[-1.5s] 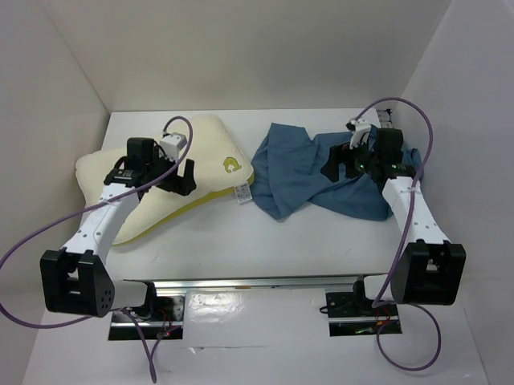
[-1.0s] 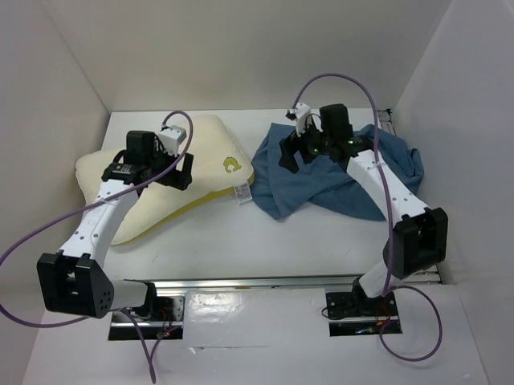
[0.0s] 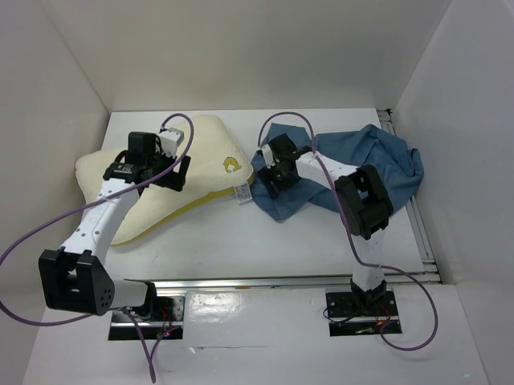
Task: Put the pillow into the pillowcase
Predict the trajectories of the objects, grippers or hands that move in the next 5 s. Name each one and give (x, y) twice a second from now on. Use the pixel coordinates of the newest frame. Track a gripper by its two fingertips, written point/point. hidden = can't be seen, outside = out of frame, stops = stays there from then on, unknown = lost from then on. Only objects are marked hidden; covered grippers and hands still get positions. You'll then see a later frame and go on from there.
robot's left gripper: (159, 172)/(184, 181) (160, 173)/(185, 182) (162, 175)/(186, 184) (162, 175)/(186, 184) (162, 175)/(186, 184) (163, 176)/(187, 185) (164, 177)/(188, 186) stops
robot's right gripper: (273, 196)/(287, 186) (282, 184)/(293, 178) (274, 174)/(285, 168) (274, 185)/(285, 180) (265, 194)/(276, 187) (278, 200)/(290, 192) (283, 187)/(292, 181) (269, 183)/(280, 175) (270, 187)/(281, 179) (273, 186)/(284, 178) (284, 174)/(292, 168)

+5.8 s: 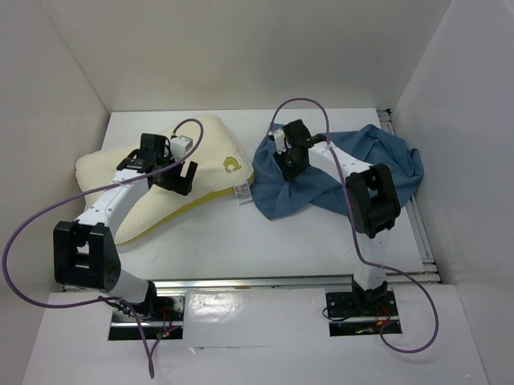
cream pillow with yellow edge: (162, 176) (162, 176) (162, 176) (162, 176) (162, 176) (164, 174) (172, 172) (195, 174) (210, 198) (212, 215) (217, 200)
blue pillowcase: (334, 171) (334, 171) (334, 171) (335, 170) (336, 170) (336, 170) (338, 171) (341, 173) (344, 174) (345, 179) (345, 185)
robot's left gripper: (168, 180)/(190, 189) (167, 180)/(190, 189) (168, 180)/(190, 189) (173, 170)/(194, 182) (185, 157)/(199, 173) (190, 162)/(199, 171) (197, 167)/(197, 167) (217, 156)/(217, 156) (232, 203)/(232, 203) (222, 216)/(222, 216) (239, 195)/(239, 195)
robot's right gripper: (286, 179)/(291, 176) (285, 186)/(290, 183) (285, 185)/(285, 185) (297, 157)/(297, 157) (299, 154)/(299, 154) (302, 156)/(302, 156) (303, 155)/(303, 155) (304, 154)/(304, 154) (310, 170)/(310, 170) (314, 155)/(314, 155) (306, 178)/(306, 178)

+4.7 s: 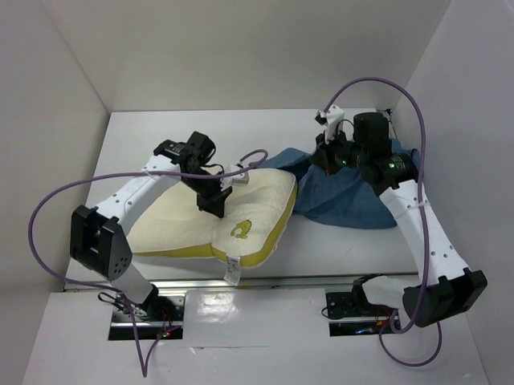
cream pillow with yellow edge: (212, 216) (220, 191) (220, 170) (227, 168) (235, 164) (229, 164) (212, 177) (207, 198) (204, 211) (208, 220) (207, 227)
blue pillowcase: (345, 183) (346, 185) (346, 186) (350, 186) (353, 186) (348, 180) (333, 170) (321, 172) (328, 178) (332, 185) (332, 193)
robot's left gripper: (223, 215)/(223, 215) (242, 189)/(242, 189) (229, 169)/(229, 169) (252, 172)/(252, 172) (262, 172)/(262, 172) (261, 167)/(261, 167) (220, 163)/(220, 163) (226, 162)/(226, 162) (228, 182)/(228, 182) (237, 197)/(237, 197) (239, 206)/(239, 206)
robot's right gripper: (311, 159)/(311, 159) (307, 189)/(307, 189) (308, 205)/(308, 205) (291, 211)/(291, 211) (287, 203)/(287, 203) (274, 184)/(274, 184) (270, 152)/(270, 152) (243, 179)/(243, 179) (279, 142)/(279, 142) (264, 147)/(264, 147) (280, 158)/(293, 151)

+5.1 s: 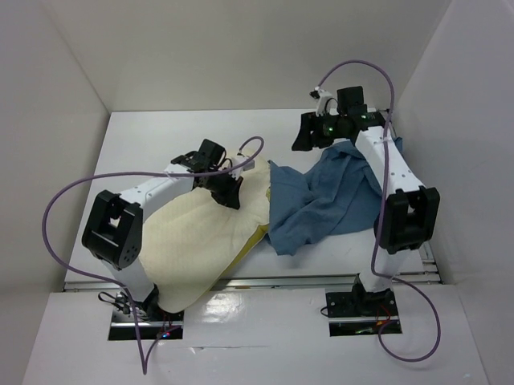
cream pillow with yellow edge: (206, 228) (206, 228) (208, 227) (210, 226) (210, 225) (210, 223) (209, 223) (214, 227) (221, 236) (226, 243) (228, 243)
blue pillowcase: (332, 196) (332, 196) (331, 197) (331, 198) (331, 198) (331, 196) (330, 191) (334, 189) (333, 186) (329, 184) (328, 186)
robot's left gripper: (238, 207)/(238, 207) (238, 207)/(238, 207) (240, 208)/(240, 208) (242, 207)/(242, 207) (243, 205)/(243, 205) (244, 204)/(244, 204) (244, 205)/(244, 205) (252, 211)/(252, 211) (262, 218)/(262, 218) (266, 219)/(266, 219) (268, 210)/(270, 218)
robot's right gripper: (292, 149)/(304, 146) (268, 161)/(278, 160) (266, 173)/(278, 167) (277, 177)/(287, 172) (273, 193)/(286, 186) (281, 187)/(281, 187) (272, 143)/(272, 143) (258, 145)/(258, 145) (239, 154)/(239, 154) (231, 181)/(231, 181) (238, 177)/(244, 171)

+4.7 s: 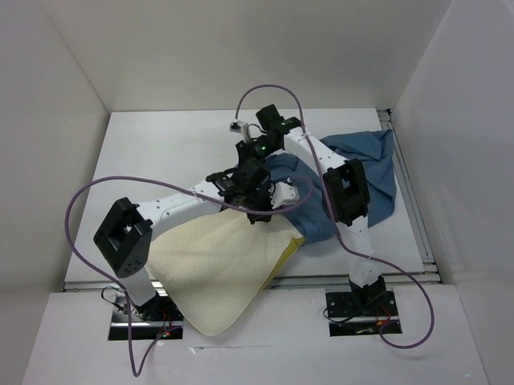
cream pillow with yellow edge: (227, 245) (228, 242) (229, 240) (226, 231) (220, 215) (215, 195) (214, 189) (214, 189) (215, 189) (217, 187) (219, 188)
blue pillowcase: (329, 183) (327, 188) (325, 191) stops
robot's left gripper: (269, 219)/(269, 219) (255, 188)/(266, 210) (229, 189)/(229, 189) (218, 219)/(218, 219) (210, 195)/(210, 195) (204, 165)/(213, 169) (205, 161)/(219, 168) (205, 167)/(219, 173) (206, 157)/(220, 161) (200, 137)/(217, 139) (205, 131)/(221, 136)
robot's right gripper: (236, 179)/(237, 178) (244, 172)/(252, 166) (272, 146)/(284, 140) (285, 141)/(296, 135) (291, 140)/(303, 133) (291, 139)/(301, 131) (277, 146)/(288, 139) (274, 153)/(283, 142) (276, 164)/(276, 164) (283, 149)/(283, 148) (283, 153)/(283, 153)

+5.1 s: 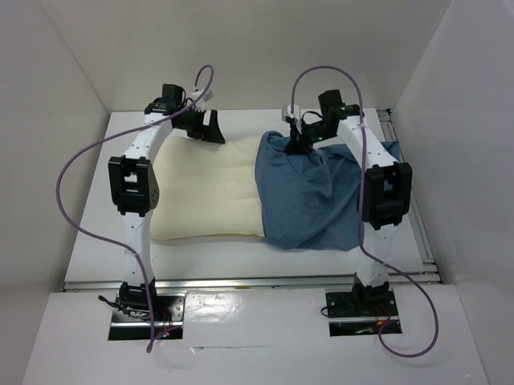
cream pillow with yellow edge: (220, 188) (220, 198) (218, 203) (216, 187) (232, 195) (234, 201) (235, 200) (242, 199) stops
blue pillowcase: (324, 192) (324, 193) (323, 191) (322, 181) (334, 165) (338, 169) (342, 172) (348, 175) stops
robot's left gripper: (210, 138)/(224, 141) (217, 151)/(223, 152) (216, 161)/(216, 161) (221, 144)/(221, 144) (231, 167)/(231, 167) (230, 165)/(230, 165) (233, 165)/(233, 165) (240, 166)/(240, 166) stops
robot's right gripper: (283, 153)/(283, 152) (281, 153)/(281, 152) (277, 152)/(277, 151) (280, 147)/(282, 135) (290, 106)/(299, 96) (293, 119)/(300, 111) (323, 123)/(330, 111) (309, 108)/(317, 100) (290, 113)/(297, 107) (283, 117)/(293, 110) (290, 116)/(290, 116)

